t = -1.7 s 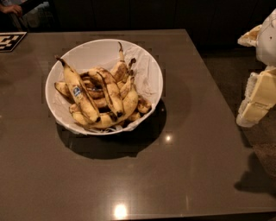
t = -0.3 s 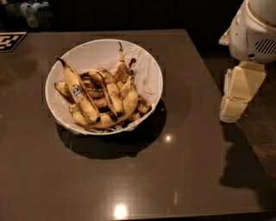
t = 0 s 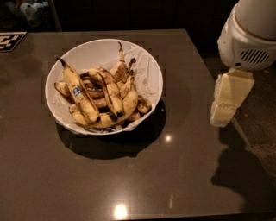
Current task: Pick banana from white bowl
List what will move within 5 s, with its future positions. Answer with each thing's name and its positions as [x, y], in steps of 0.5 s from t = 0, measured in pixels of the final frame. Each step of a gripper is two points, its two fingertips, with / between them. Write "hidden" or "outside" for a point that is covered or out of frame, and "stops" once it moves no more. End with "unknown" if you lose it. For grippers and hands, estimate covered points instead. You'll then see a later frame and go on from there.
robot gripper: [218, 124]/[219, 44] [202, 135]/[203, 52] [197, 138]/[198, 54] [197, 138]/[198, 54] [197, 138]/[198, 54] [197, 138]/[198, 54] [197, 138]/[198, 54] [197, 138]/[198, 54] [185, 123]/[186, 43] [172, 109]/[173, 32] [171, 109]/[172, 32]

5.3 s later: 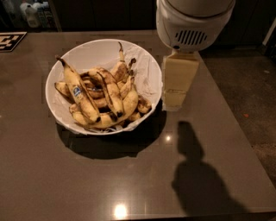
robot gripper: [171, 109]/[172, 32] [157, 110]/[155, 32] [157, 105]/[157, 28] [153, 103]/[153, 26] [149, 100]/[149, 25] [139, 95]/[138, 22] [132, 93]/[132, 21] [112, 92]/[116, 24] [103, 91]/[110, 24] [100, 91]/[110, 26] [101, 93]/[114, 32]

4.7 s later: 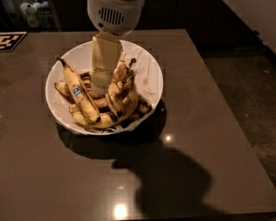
robot gripper: [99, 92]/[110, 28] [102, 93]/[116, 35] [103, 93]/[118, 42] [102, 93]/[117, 49] [100, 95]/[116, 58] [99, 96]/[115, 61] [98, 96]/[114, 64] [98, 97]/[113, 68] [100, 98]/[113, 73] [101, 96]/[112, 77] [102, 95]/[112, 79]

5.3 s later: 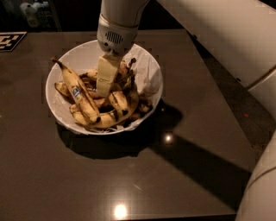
brown-streaked banana: [110, 86] [111, 85] [111, 82] [114, 77] [116, 73] [116, 72] [113, 72] [104, 69] [92, 62] [91, 57] [96, 58]
banana with blue sticker: [78, 92] [77, 92] [75, 93] [74, 94] [74, 94] [73, 95] [69, 98] stops
robot gripper: [103, 95]/[111, 79] [102, 93]/[111, 78] [101, 87]/[110, 74] [105, 79]/[112, 68] [107, 73]/[113, 63] [108, 71]/[114, 61] [105, 70]/[110, 60] [99, 68]/[105, 57] [94, 63]/[99, 50] [94, 59]/[99, 46] [99, 61]/[104, 48]

